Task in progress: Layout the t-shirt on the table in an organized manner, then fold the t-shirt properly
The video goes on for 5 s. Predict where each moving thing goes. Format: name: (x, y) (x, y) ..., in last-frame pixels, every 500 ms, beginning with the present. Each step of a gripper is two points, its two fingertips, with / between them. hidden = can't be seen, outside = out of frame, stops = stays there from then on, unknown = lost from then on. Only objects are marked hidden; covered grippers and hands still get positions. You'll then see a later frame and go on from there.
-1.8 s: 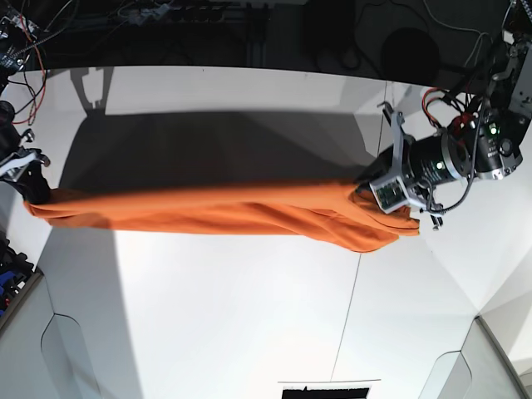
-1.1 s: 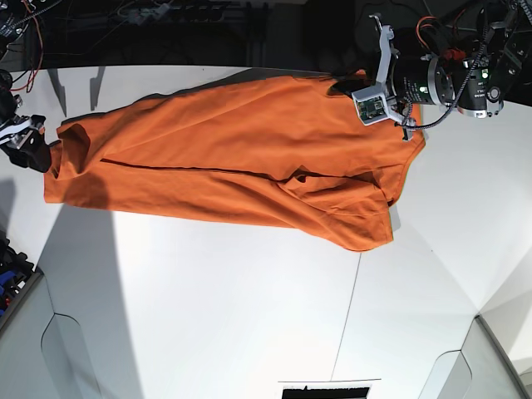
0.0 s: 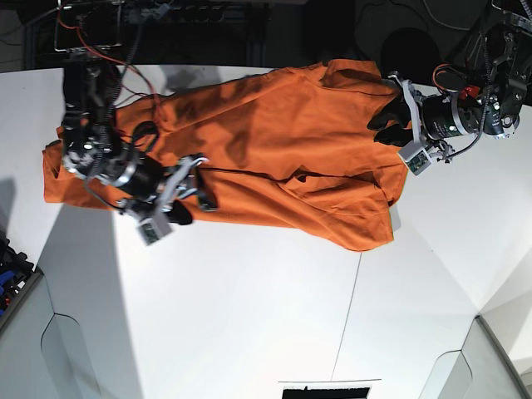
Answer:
orange t-shirt: (252, 155) (252, 155) (252, 155) (252, 155) (248, 164) (236, 174) (236, 174) (236, 174) (238, 190) (239, 207) (243, 205)
robot's left gripper: (372, 138)/(362, 125) (365, 141)/(355, 128) (365, 141)/(355, 127) (366, 138)/(356, 125) (367, 136)/(357, 123) (370, 135)/(361, 122) (345, 148)/(336, 131) (317, 142)/(306, 129) (320, 136)/(309, 124) (360, 140)/(349, 129) (381, 147)/(371, 135)
robot's right gripper: (213, 216)/(191, 227) (316, 189)/(297, 209) (314, 191)/(299, 206) (292, 240)/(291, 240) (227, 310)/(227, 310) (209, 309)/(178, 313) (215, 244)/(184, 248) (189, 212)/(158, 218) (182, 212)/(180, 212) (143, 268)/(141, 268) (119, 271)/(103, 272)

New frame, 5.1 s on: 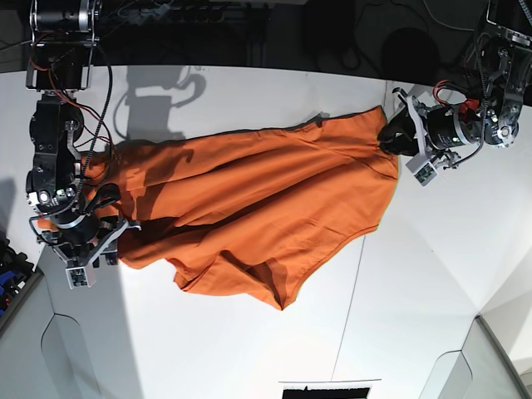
orange t-shirt: (244, 204) (253, 202) (251, 202) (248, 200) (246, 199) (244, 198) (236, 201) (228, 205) (229, 208) (238, 206) (234, 206)
robot's left gripper: (385, 147)/(375, 135) (422, 176)/(412, 163) (380, 190)/(369, 177) (380, 186)/(369, 173) (374, 182)/(364, 169) (374, 181)/(364, 169) (376, 159)/(366, 147) (380, 140)/(371, 127) (408, 169)/(398, 159) (411, 168)/(401, 159) (382, 179)/(372, 167)
robot's right gripper: (110, 271)/(94, 272) (69, 263)/(63, 263) (89, 195)/(89, 195) (94, 161)/(94, 161) (112, 200)/(89, 201) (144, 217)/(122, 217) (99, 249)/(98, 249) (72, 276)/(71, 276) (80, 251)/(53, 251) (112, 193)/(86, 194) (101, 196)/(77, 197)

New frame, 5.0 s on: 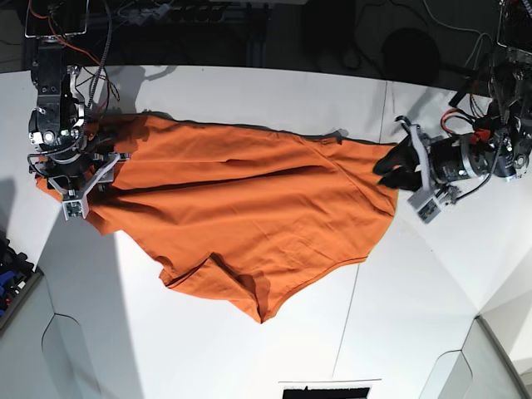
orange t-shirt: (234, 206) (228, 204) (225, 204) (208, 209) (209, 209) (222, 214) (242, 224) (259, 222) (275, 221) stops
robot's left gripper: (382, 179)/(372, 167) (264, 144)/(254, 131) (239, 126)/(230, 113) (328, 155)/(318, 145) (340, 166)/(330, 155) (274, 162)/(262, 150) (331, 197)/(320, 189) (357, 213)/(346, 204) (307, 169)/(297, 156) (258, 157)/(248, 147) (256, 144)/(246, 134)
robot's right gripper: (101, 196)/(77, 197) (89, 195)/(88, 195) (81, 195)/(81, 195) (81, 195)/(71, 195) (77, 200)/(70, 200) (77, 212)/(70, 212) (71, 206)/(51, 204) (138, 181)/(119, 184) (176, 158)/(155, 164) (164, 161)/(143, 166) (159, 162)/(154, 163)

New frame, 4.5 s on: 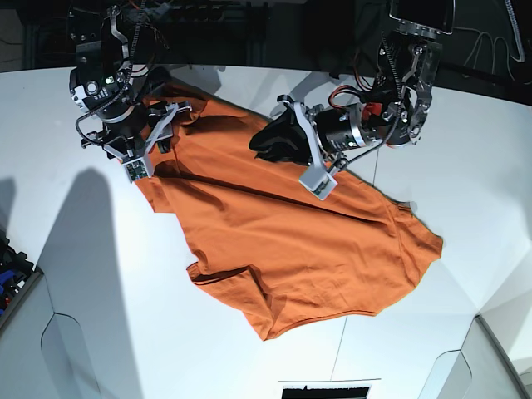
orange t-shirt: (278, 221) (279, 220) (280, 219) (280, 218) (277, 216) (277, 216) (277, 216) (276, 215) (274, 213) stops
robot's left gripper: (258, 157)/(248, 147) (256, 144)/(246, 134) (278, 143)/(268, 133) (287, 144)/(277, 134) (287, 145)/(277, 135) (287, 145)/(277, 135) (287, 145)/(277, 135) (295, 144)/(285, 135) (301, 144)/(292, 135) (291, 151)/(282, 138) (299, 132)/(289, 120)
robot's right gripper: (164, 161)/(143, 166) (159, 162)/(154, 163) (139, 172)/(137, 173) (162, 153)/(145, 158) (169, 129)/(152, 139) (186, 132)/(169, 143) (168, 146)/(168, 146) (127, 197)/(126, 197) (71, 187)/(37, 187) (110, 184)/(85, 187) (171, 202)/(170, 202)

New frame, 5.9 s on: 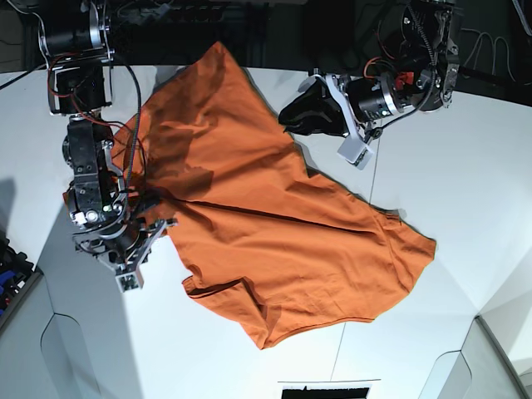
orange t-shirt: (254, 216) (254, 216) (255, 216) (256, 216) (257, 216) (255, 216) (260, 201) (264, 192) (267, 192) stops
robot's left gripper: (288, 130)/(277, 120) (286, 97)/(275, 88) (256, 82)/(245, 70) (225, 113)/(214, 100) (224, 112)/(213, 99) (239, 111)/(228, 102) (329, 150)/(318, 143) (387, 202)/(376, 198) (377, 194)/(367, 188) (371, 176)/(360, 170) (371, 176)/(360, 170)
robot's right gripper: (142, 266)/(141, 266) (126, 219)/(126, 219) (128, 191)/(128, 191) (158, 190)/(158, 190) (172, 267)/(172, 267) (207, 262)/(207, 262) (165, 247)/(165, 247) (172, 191)/(172, 191) (167, 262)/(167, 263) (205, 282)/(171, 289) (192, 280)/(160, 287)

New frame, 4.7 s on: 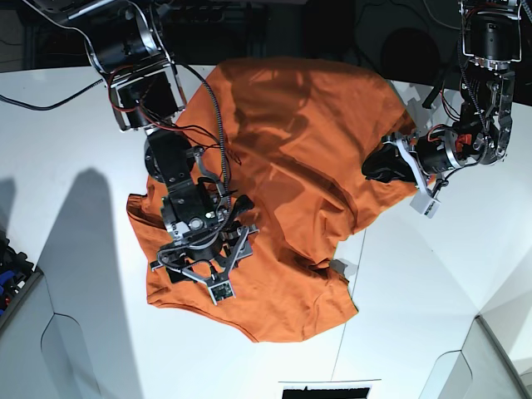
orange t-shirt: (268, 195) (268, 195) (267, 195) (262, 195) (255, 196) (247, 197) (239, 197) (233, 203) (252, 205) stops
robot's left gripper: (371, 176)/(360, 170) (371, 176)/(360, 170) (370, 176)/(360, 170) (369, 168)/(359, 162) (370, 167)/(360, 161) (371, 166)/(361, 159) (352, 135)/(342, 127) (351, 197)/(342, 191) (375, 249)/(364, 244) (362, 289)/(352, 283) (264, 219)/(254, 211)
robot's right gripper: (223, 279)/(190, 288) (185, 276)/(153, 283) (150, 273)/(143, 275) (97, 261)/(74, 260) (101, 257)/(67, 252) (123, 282)/(123, 282) (144, 255)/(144, 255) (123, 237)/(123, 237) (124, 216)/(124, 216) (115, 224)/(115, 224) (121, 206)/(121, 206)

